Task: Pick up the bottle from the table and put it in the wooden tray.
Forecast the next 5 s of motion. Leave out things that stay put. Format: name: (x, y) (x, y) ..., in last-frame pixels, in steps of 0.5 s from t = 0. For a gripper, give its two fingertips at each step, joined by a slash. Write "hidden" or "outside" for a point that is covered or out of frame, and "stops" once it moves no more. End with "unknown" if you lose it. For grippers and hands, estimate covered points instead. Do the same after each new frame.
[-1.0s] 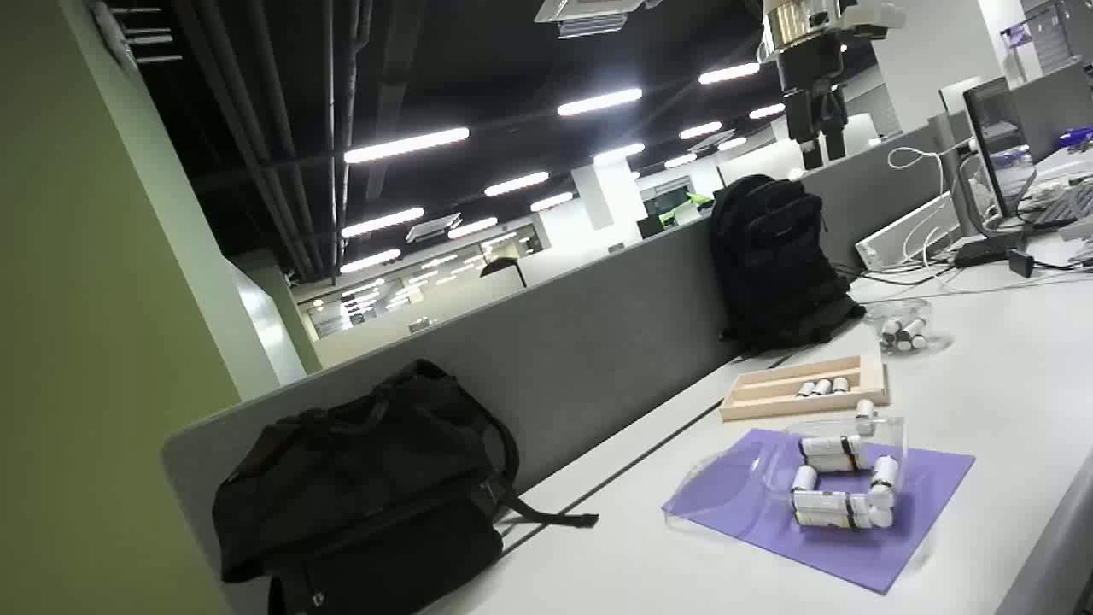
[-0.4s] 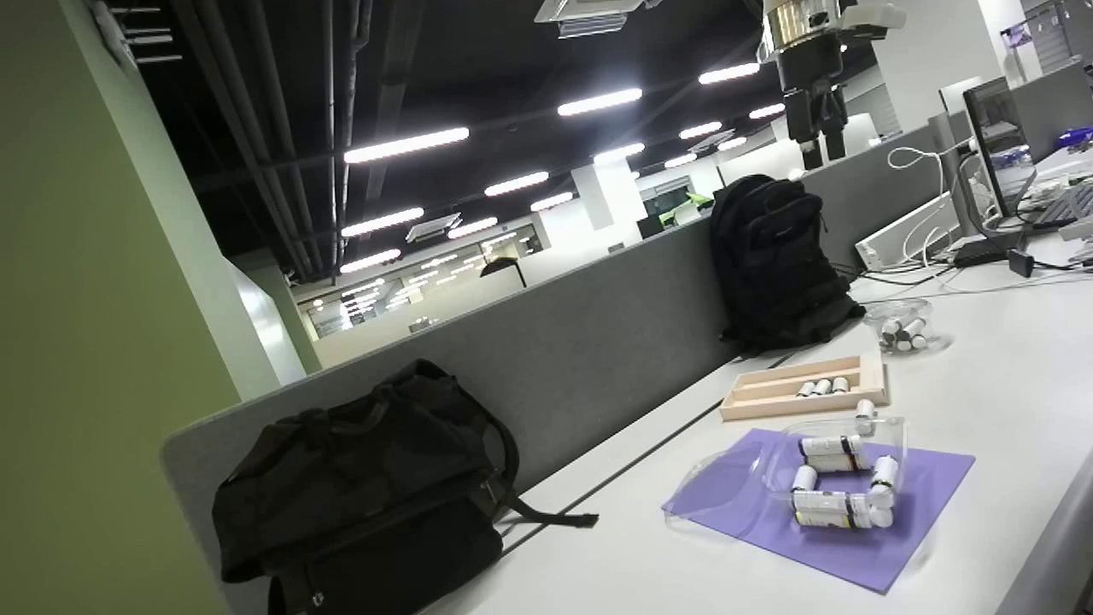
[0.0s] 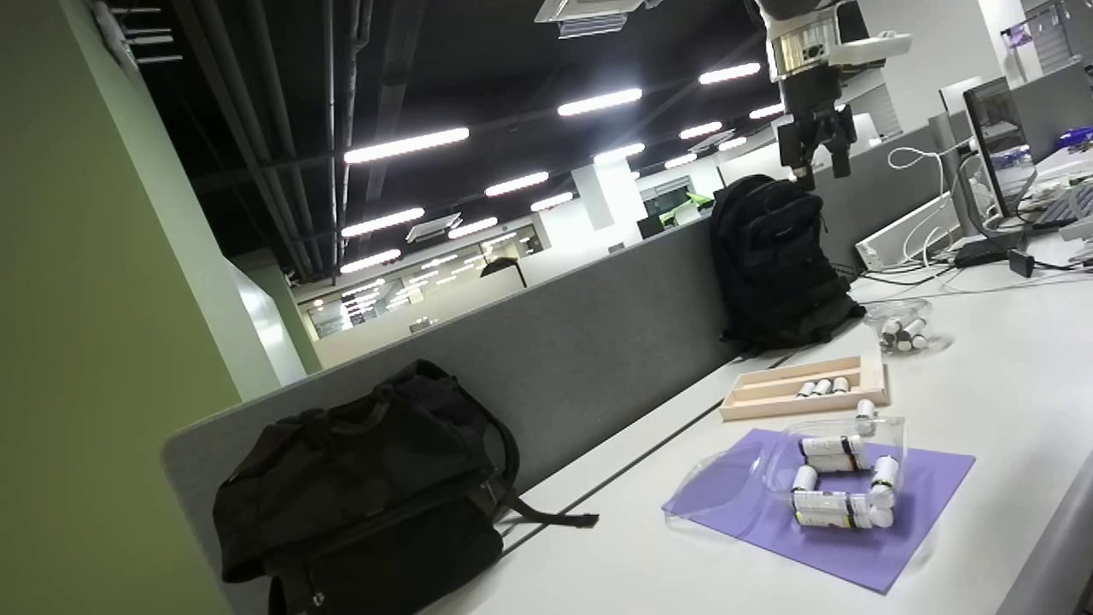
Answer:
small white bottle: (866, 417) (866, 417) (866, 417) (866, 417) (866, 417) (866, 417) (866, 417) (866, 417) (867, 417) (852, 396) (808, 340)
black robot gripper: (806, 188)/(842, 176) (817, 237)/(867, 216) (812, 254)/(868, 236) (806, 297)/(873, 285) (808, 311)/(877, 302) (820, 342)/(890, 336) (824, 374)/(893, 369) (829, 402)/(891, 397) (849, 415)/(883, 411) (842, 399)/(864, 396) (798, 342)/(820, 340)

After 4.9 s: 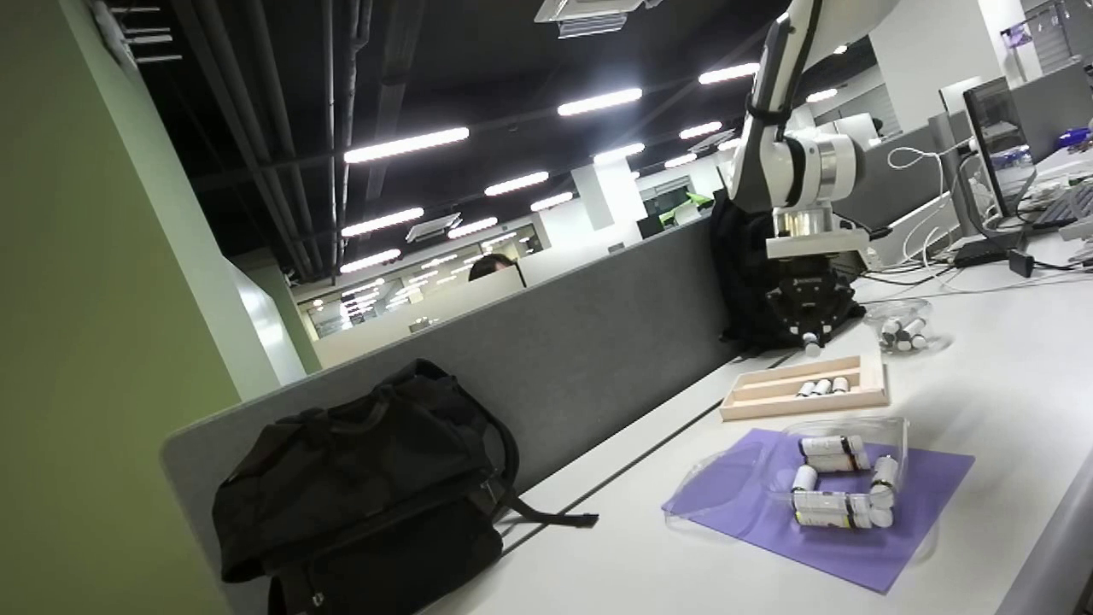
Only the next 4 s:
small white bottle: (811, 343) (788, 319) (780, 318) (766, 332) (771, 370) (774, 385) (777, 390) (786, 391) (799, 389)
black robot gripper: (801, 345)/(823, 343) (778, 321)/(800, 319) (770, 320)/(792, 319) (757, 334)/(778, 334) (764, 374)/(782, 372) (766, 387)/(784, 386) (769, 392)/(787, 392) (777, 393)/(796, 392) (791, 393)/(809, 391)

